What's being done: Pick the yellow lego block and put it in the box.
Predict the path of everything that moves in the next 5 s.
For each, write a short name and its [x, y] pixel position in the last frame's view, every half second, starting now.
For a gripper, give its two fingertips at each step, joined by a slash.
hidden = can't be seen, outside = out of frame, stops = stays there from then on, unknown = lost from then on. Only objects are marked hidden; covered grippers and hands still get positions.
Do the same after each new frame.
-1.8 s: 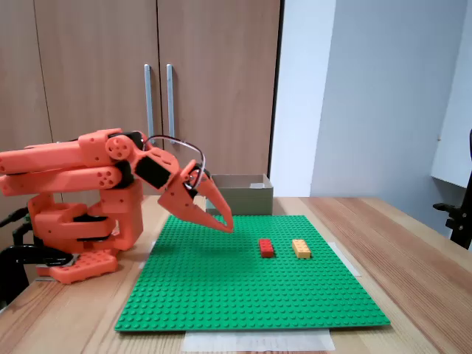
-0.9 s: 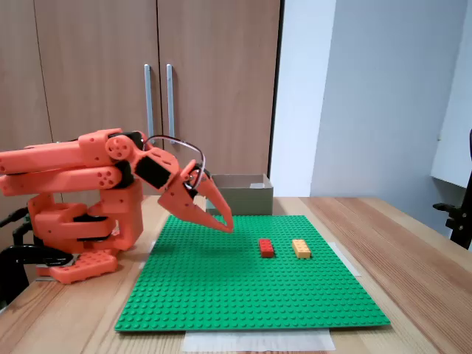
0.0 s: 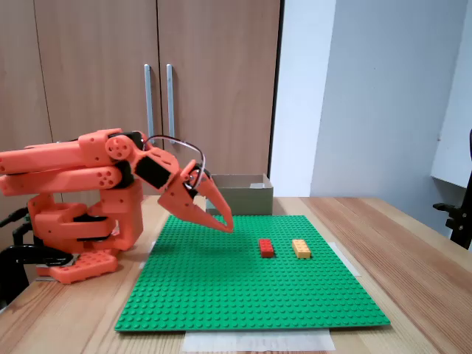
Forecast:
gripper: [226, 244]/[226, 244] [226, 244]/[226, 244] [226, 244]/[226, 244] [226, 244]/[226, 244] [225, 244]/[226, 244] [226, 233]/[227, 231] [238, 207]/[240, 206] [254, 201]/[258, 199] [279, 210]/[286, 207] [289, 206]/[304, 201] [292, 228]/[322, 223]

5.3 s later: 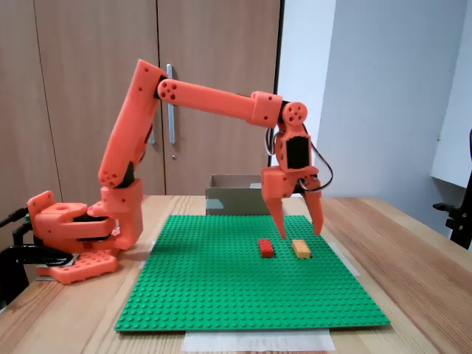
yellow lego block: [301, 249] [301, 249] [301, 249] [301, 249] [299, 249] [293, 225] [287, 202] [281, 181] [274, 169] [267, 157] [259, 148]
gripper: [288, 241]/[319, 239] [290, 245]/[319, 243] [291, 254]/[320, 252] [292, 254]/[316, 253] [293, 253]/[308, 252] [291, 251]/[301, 250] [292, 228]/[302, 227] [274, 173]/[284, 170] [261, 148]/[268, 144] [263, 152]/[269, 148] [258, 151]/[263, 147]

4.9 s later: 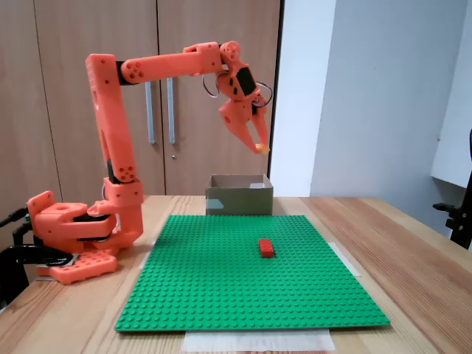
yellow lego block: [262, 148] [249, 149] [240, 169] hidden hidden hidden hidden hidden hidden hidden hidden
gripper: [259, 152]/[264, 148] [243, 151]/[248, 148] [237, 171]/[242, 168] [237, 193]/[242, 190] [240, 199]/[245, 197] [238, 200]/[248, 197] [238, 197]/[246, 194] [244, 174]/[247, 172] [274, 165]/[274, 165] [286, 164]/[286, 164] [275, 185]/[275, 185]

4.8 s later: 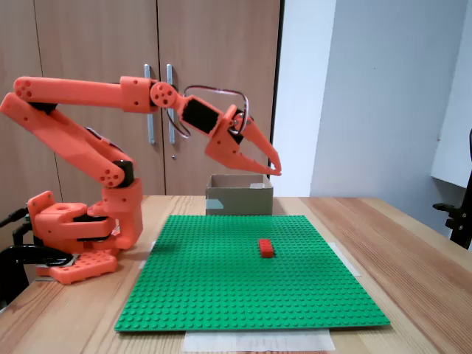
gripper: [283, 173]/[283, 173] [254, 204]/[254, 204] [237, 221]/[237, 221] [230, 237]/[230, 237] [226, 241]/[226, 241] stops

